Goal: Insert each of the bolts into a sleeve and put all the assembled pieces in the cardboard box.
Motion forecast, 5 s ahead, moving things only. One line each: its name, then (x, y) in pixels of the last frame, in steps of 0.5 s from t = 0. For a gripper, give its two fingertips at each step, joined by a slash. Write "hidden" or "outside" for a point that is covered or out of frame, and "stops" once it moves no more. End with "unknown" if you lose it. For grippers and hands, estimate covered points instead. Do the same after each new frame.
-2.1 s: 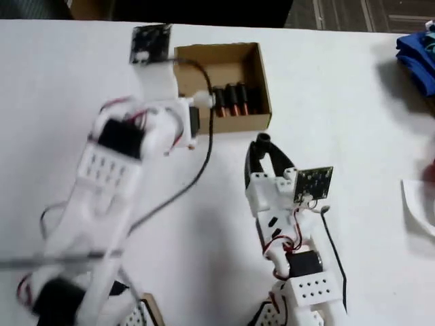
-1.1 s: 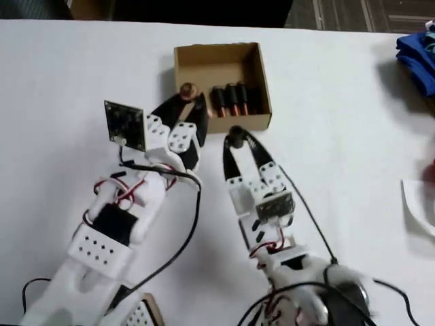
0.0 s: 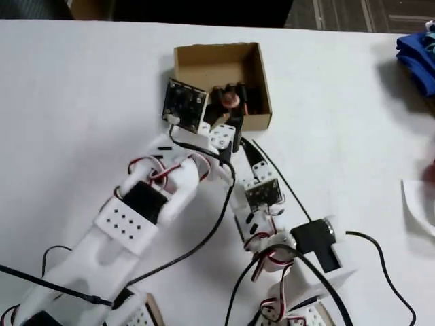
copper bolt: (230, 101) (230, 105) (228, 102) (225, 99) (226, 105) (228, 115) (231, 124) (234, 133) (234, 134) (230, 121) (230, 92)
black sleeve: hidden hidden hidden (233, 141) hidden hidden hidden hidden hidden (232, 125) (230, 96)
left gripper: (222, 105)/(238, 109) (223, 108)/(239, 112) (221, 106)/(237, 110) (217, 103)/(233, 107) (219, 109)/(234, 114) (221, 117)/(235, 123) (224, 126)/(237, 131) (227, 132)/(243, 139) (211, 129)/(243, 136) (152, 122)/(179, 118) (143, 139)/(171, 136)
right gripper: (225, 145)/(241, 139) (226, 143)/(242, 138) (226, 141)/(242, 137) (226, 140)/(240, 135) (226, 140)/(240, 136) (226, 141)/(241, 137) (226, 142)/(242, 138) (226, 142)/(242, 138) (226, 139)/(241, 135) (223, 123)/(239, 119) (222, 97)/(237, 93)

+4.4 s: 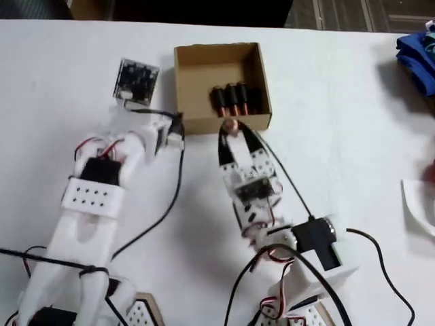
copper bolt: (230, 126) (230, 97) (229, 68) hidden hidden hidden hidden hidden hidden hidden hidden
black sleeve: (232, 131) (231, 102) (229, 73) hidden hidden hidden hidden hidden hidden hidden hidden
left gripper: (154, 118)/(180, 114) (145, 135)/(172, 133) (136, 153)/(165, 151) (134, 160)/(163, 157) (133, 164)/(164, 160) stops
right gripper: (223, 128)/(239, 124) (222, 102)/(238, 98) (221, 76)/(236, 73) (219, 77)/(233, 75) (216, 86)/(230, 83) (211, 95)/(226, 92) (207, 100)/(222, 97) (204, 96)/(218, 93) (198, 98)/(213, 96) (199, 99)/(214, 96) (205, 92)/(221, 89)

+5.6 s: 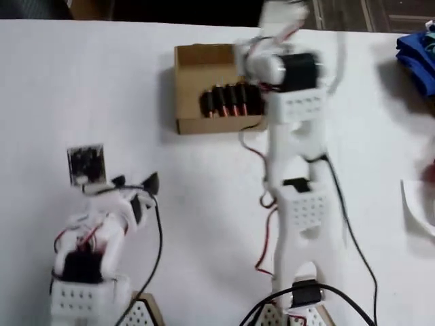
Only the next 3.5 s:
left gripper: (122, 177)/(156, 173) (125, 188)/(158, 184) (126, 215)/(160, 215) (126, 215)/(158, 217) (120, 217)/(150, 220) stops
right gripper: (247, 76)/(264, 75) (322, 126)/(338, 124) (288, 200)/(302, 198) (287, 213)/(300, 214) (302, 229)/(313, 231) stops

